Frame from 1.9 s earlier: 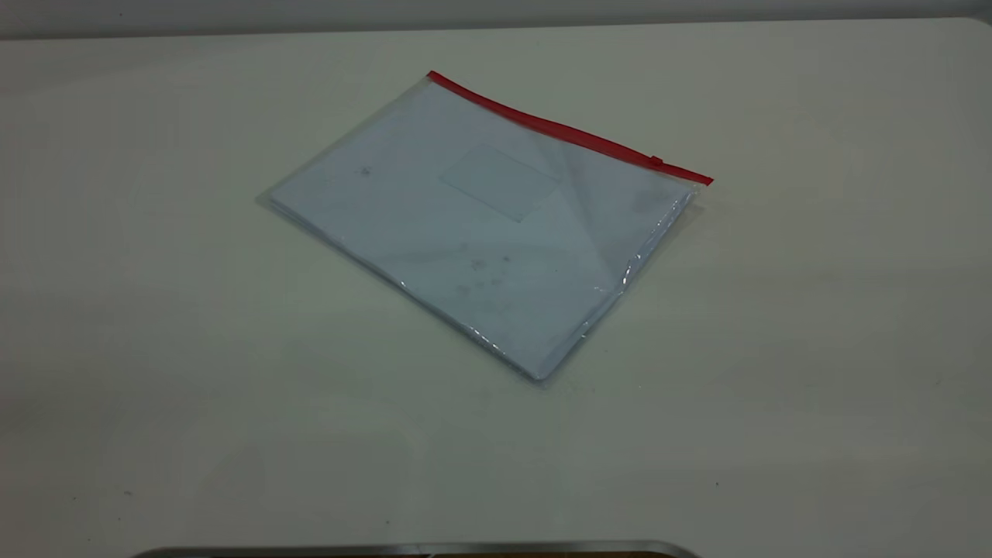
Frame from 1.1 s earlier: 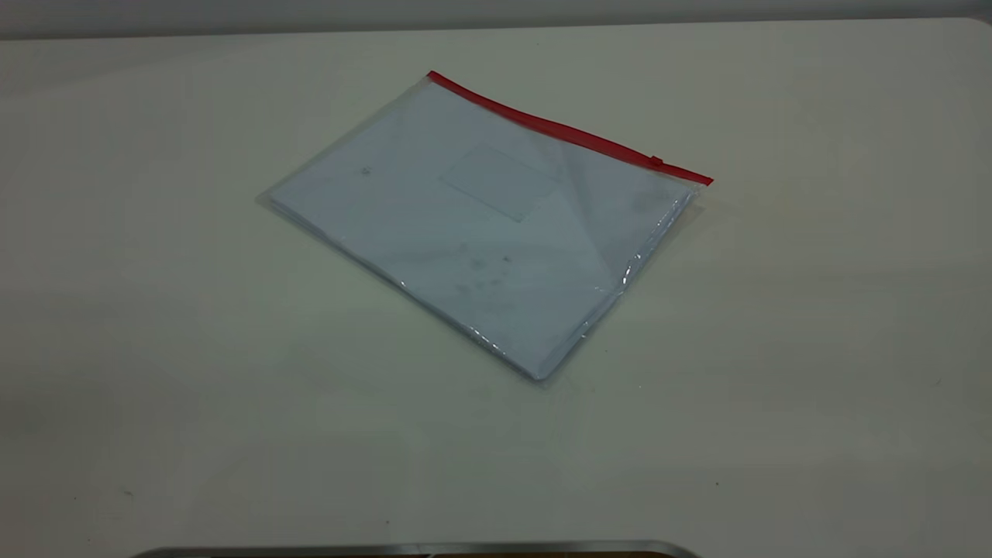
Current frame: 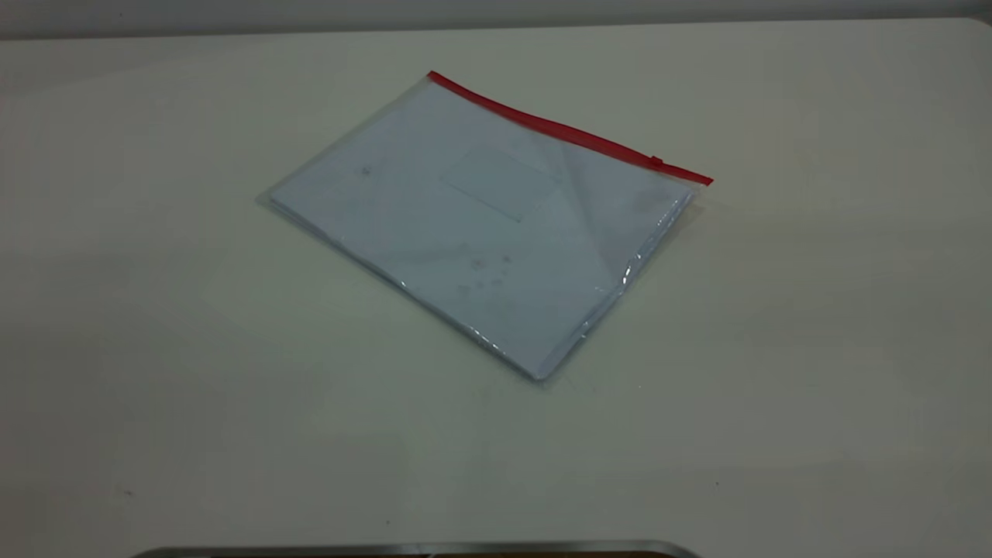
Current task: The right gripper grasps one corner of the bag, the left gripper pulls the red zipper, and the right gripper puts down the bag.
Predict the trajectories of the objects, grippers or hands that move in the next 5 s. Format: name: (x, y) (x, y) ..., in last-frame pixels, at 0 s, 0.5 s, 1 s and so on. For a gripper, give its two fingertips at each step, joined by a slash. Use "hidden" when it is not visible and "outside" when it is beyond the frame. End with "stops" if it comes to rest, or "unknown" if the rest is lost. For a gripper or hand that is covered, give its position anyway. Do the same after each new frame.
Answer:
clear document bag with red zipper: (490, 215) (490, 215) (490, 215) (490, 215) (490, 215) (488, 215) (467, 239) (443, 275) (451, 277) stops
robot's left gripper: outside outside outside outside outside outside outside outside outside (508, 52)/(529, 43) (536, 92)/(555, 86)
robot's right gripper: outside outside (787, 88)/(840, 104) (705, 156)/(744, 176) (694, 185)/(728, 208) (633, 196)/(664, 215) (632, 196)/(634, 198) (697, 281)/(698, 281) (583, 147)/(584, 147) stops

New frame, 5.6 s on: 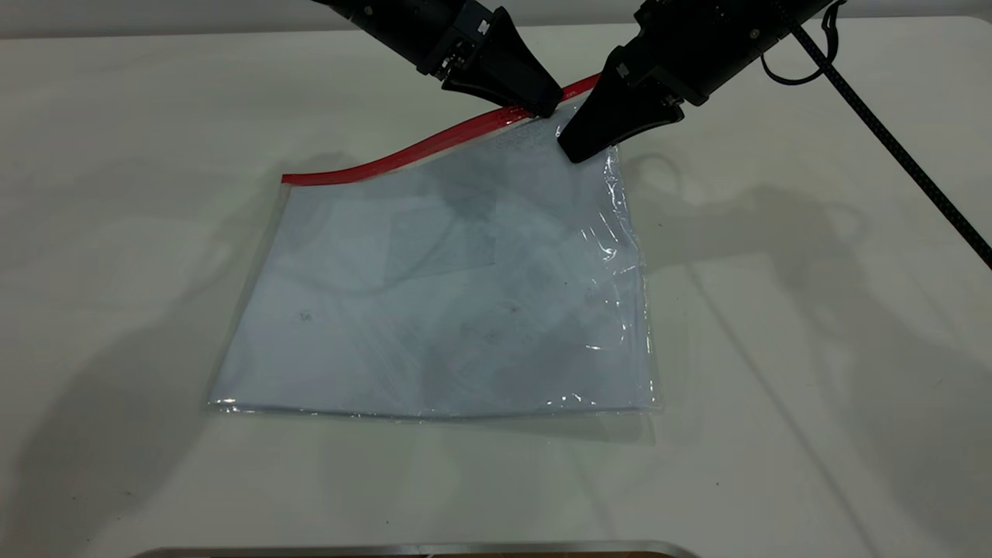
clear document bag with red zipper: (456, 277) (459, 266) (463, 254) (470, 241) (480, 224) (490, 207) (487, 201) (496, 198) (530, 233) (530, 245) (530, 245)
robot's left gripper: (542, 94)/(555, 91) (547, 93)/(550, 92) (525, 73)/(527, 72) (490, 83)/(492, 82) (432, 93)/(434, 93) (347, 106)/(349, 105) (284, 123)/(287, 123) (277, 120)/(281, 119) outside outside outside
robot's right gripper: (579, 147)/(581, 147) (579, 145)/(580, 145) (580, 111)/(582, 112) (592, 94)/(593, 95) (608, 76)/(609, 76) (617, 58)/(619, 59) (616, 50)/(617, 51) (621, 51)/(622, 52) (659, 116)/(676, 117) (772, 151)/(808, 139) outside

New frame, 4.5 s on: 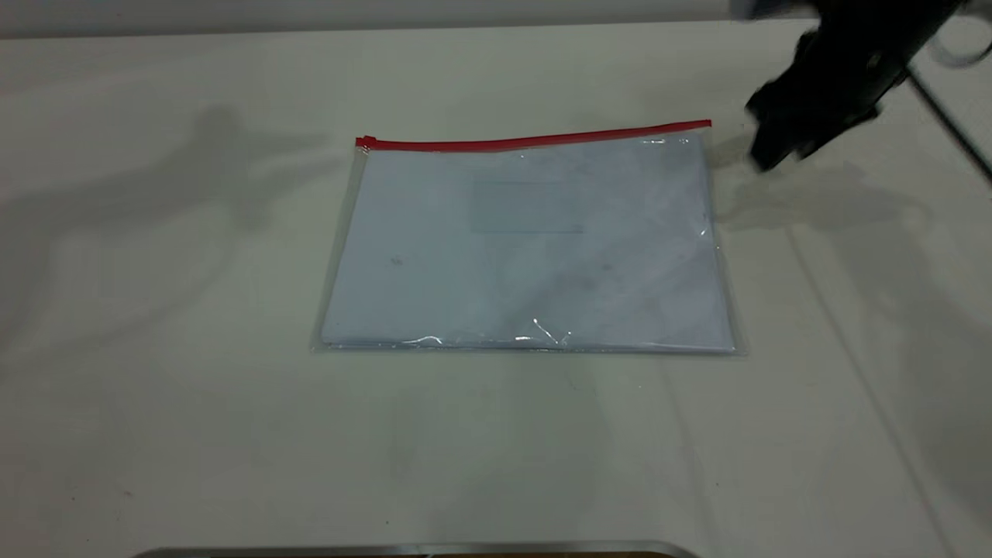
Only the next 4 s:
robot's right gripper: (765, 156)/(801, 144) outside outside outside outside outside outside outside outside

